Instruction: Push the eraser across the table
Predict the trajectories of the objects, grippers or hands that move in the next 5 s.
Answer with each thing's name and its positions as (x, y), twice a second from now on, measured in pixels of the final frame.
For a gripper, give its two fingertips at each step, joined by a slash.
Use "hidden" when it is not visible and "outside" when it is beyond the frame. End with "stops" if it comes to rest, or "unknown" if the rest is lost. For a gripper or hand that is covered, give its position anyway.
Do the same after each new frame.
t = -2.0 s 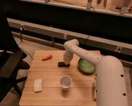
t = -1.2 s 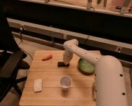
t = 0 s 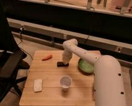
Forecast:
black eraser: (63, 64) (62, 64) (62, 64) (62, 64) (62, 64) (61, 64) (61, 64) stops
robot's right gripper: (64, 64)/(63, 64) (64, 64)/(63, 64) (63, 64)/(63, 64) (63, 64)/(62, 64) (63, 64)/(62, 64) (62, 64)/(62, 64) (62, 64)/(61, 64) (62, 64)/(61, 64) stops

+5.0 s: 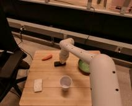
black eraser: (60, 64) (60, 64) (59, 64) (58, 64) (58, 64) (58, 64) (57, 64) (57, 64) (56, 64) stops
robot's right gripper: (61, 64)/(60, 63) (61, 64)/(60, 63) (60, 64)/(59, 64) (59, 64)/(59, 64) (59, 64)/(59, 64) (59, 64)/(58, 64) (58, 64)/(58, 64) (57, 64)/(57, 64) stops

